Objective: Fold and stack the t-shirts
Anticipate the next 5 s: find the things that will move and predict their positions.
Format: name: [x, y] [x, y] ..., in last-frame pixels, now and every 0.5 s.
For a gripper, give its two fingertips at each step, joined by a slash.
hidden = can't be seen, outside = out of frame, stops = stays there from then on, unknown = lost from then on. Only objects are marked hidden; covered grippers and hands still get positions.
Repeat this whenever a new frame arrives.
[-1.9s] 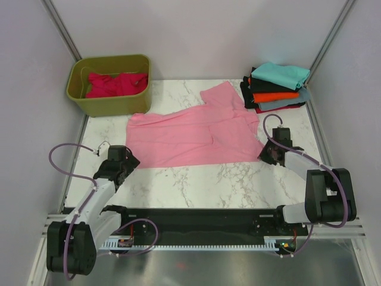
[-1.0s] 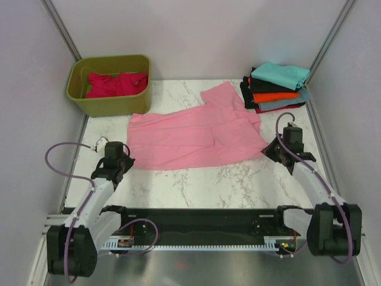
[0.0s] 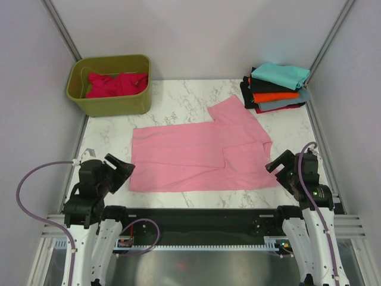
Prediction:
robot's left gripper: [123, 177]/[133, 165] [122, 164]/[135, 156] [124, 158]/[137, 152] [124, 158]/[137, 152] [124, 158]/[136, 152] [120, 157]/[132, 150] [122, 134]/[132, 127] [130, 135]/[139, 129] [133, 132]/[140, 128] [138, 131]/[138, 131] [141, 123]/[141, 123]
robot's right gripper: [267, 166]/[281, 180] [258, 138]/[274, 148] [226, 86]/[242, 89] [228, 93]/[241, 94] [231, 97]/[240, 98] [234, 97]/[234, 97] [230, 100]/[230, 100] [230, 108]/[230, 108] [229, 110]/[229, 110] [229, 111]/[229, 111] [233, 106]/[233, 106]

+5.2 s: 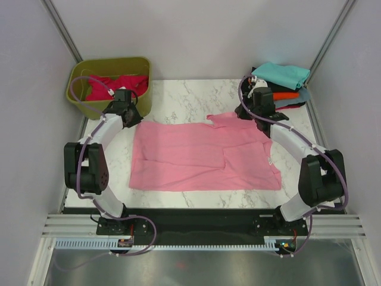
pink t-shirt: [204, 154] [204, 161] [204, 164] [204, 166] [204, 166] [202, 165] [197, 159] [188, 152] [183, 149] [187, 145] [187, 144]
robot's left gripper: [139, 122]/[139, 122] [133, 134]/[133, 134] [133, 139]/[133, 139] [132, 142]/[132, 142] [124, 154]/[131, 149] [133, 146]/[139, 143] [148, 156]/[155, 154] [152, 168]/[158, 166] [167, 180]/[172, 178] [181, 182]/[186, 180] [177, 160]/[183, 158]
robot's right gripper: [237, 110]/[237, 110] [251, 125]/[251, 125] [257, 142]/[257, 142] [264, 146]/[264, 146] [258, 159]/[269, 166] [251, 162]/[262, 170] [243, 153]/[254, 160] [214, 118]/[225, 124] [195, 98]/[206, 103] [191, 94]/[202, 97] [193, 90]/[207, 91]

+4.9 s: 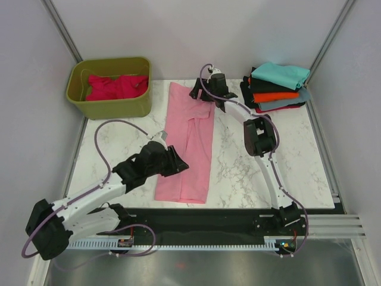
robot's left gripper: [182, 168]/[188, 166] [158, 165]/[166, 162] [147, 179]/[157, 176] [147, 189]/[157, 185] [150, 190]/[159, 186] [151, 190]/[160, 186] [152, 190]/[160, 187] [154, 192]/[161, 189] [159, 198]/[166, 196] [164, 200]/[168, 199] [168, 200]/[168, 200]
robot's right gripper: [191, 94]/[203, 95] [202, 77]/[219, 77] [208, 188]/[224, 186] [200, 210]/[216, 208] [198, 202]/[212, 201] [201, 199]/[214, 198] [198, 197]/[209, 197] [205, 200]/[205, 200] [212, 200]/[212, 200] stops

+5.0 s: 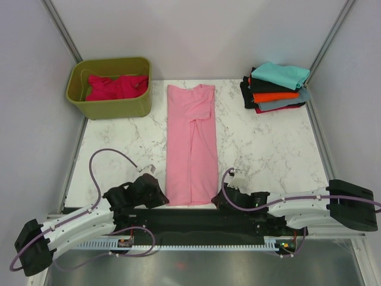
pink t-shirt: [192, 146] [192, 135] [192, 125] [192, 122] [192, 122] [192, 122] [192, 122] [192, 122] [192, 122] [193, 124] [197, 134]
robot's left gripper: [168, 201]/[168, 201] [177, 173]/[177, 173] [170, 139]/[170, 139] [171, 124]/[171, 124] [172, 125]/[173, 125] [165, 102]/[177, 97] [163, 141]/[176, 138] [162, 152]/[174, 149] [163, 158]/[174, 155] [169, 156]/[171, 156] [176, 165]/[176, 165]
robot's right gripper: [213, 200]/[213, 200] [211, 174]/[211, 174] [214, 138]/[214, 138] [213, 126]/[213, 126] [209, 123]/[215, 123] [212, 97]/[225, 100] [217, 151]/[229, 154] [216, 152]/[221, 153] [216, 154]/[216, 154] [216, 154]/[216, 154] [221, 163]/[221, 163]

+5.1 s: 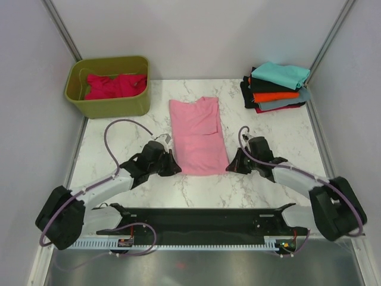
pink t-shirt: [198, 137] [201, 147] [202, 143] [199, 139] [199, 134] [199, 134] [199, 134] [199, 134] [199, 132] [194, 129] [191, 127]
robot's left gripper: [180, 170]/[180, 170] [179, 167]/[179, 167] [174, 143]/[174, 143] [174, 123]/[174, 123] [178, 108]/[182, 106] [173, 100]/[181, 96] [176, 110]/[185, 107] [183, 116]/[188, 114] [187, 106]/[187, 106] [173, 106]/[187, 102] [168, 105]/[182, 101]
robot's right gripper: [227, 169]/[227, 169] [236, 166]/[236, 166] [233, 140]/[233, 140] [230, 124]/[230, 124] [227, 116]/[232, 117] [226, 107]/[239, 112] [225, 126]/[236, 132] [229, 126]/[240, 130] [230, 128]/[242, 132] [230, 129]/[242, 133] [214, 122]/[226, 126]

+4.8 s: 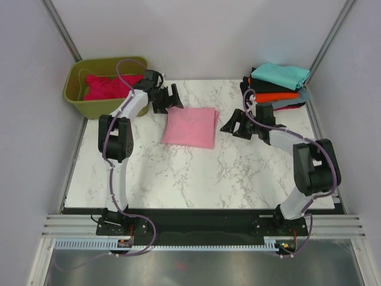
pink t-shirt: [190, 127] [193, 126] [197, 125] [201, 124] [242, 90] [261, 68] [262, 65] [269, 64] [274, 65] [275, 73] [275, 72]
robot's left gripper: [168, 112]/[183, 107] [161, 106]/[177, 102] [149, 127]/[166, 126] [141, 154]/[158, 156] stops
robot's right gripper: [222, 129]/[233, 134] [209, 113]/[221, 117] [211, 114]/[211, 114] [221, 105]/[221, 105] [245, 69]/[245, 69] [269, 43]/[269, 43] [273, 41]/[273, 41] [288, 40]/[288, 40] [298, 42]/[298, 42] [298, 62]/[298, 62] [293, 71]/[300, 76]

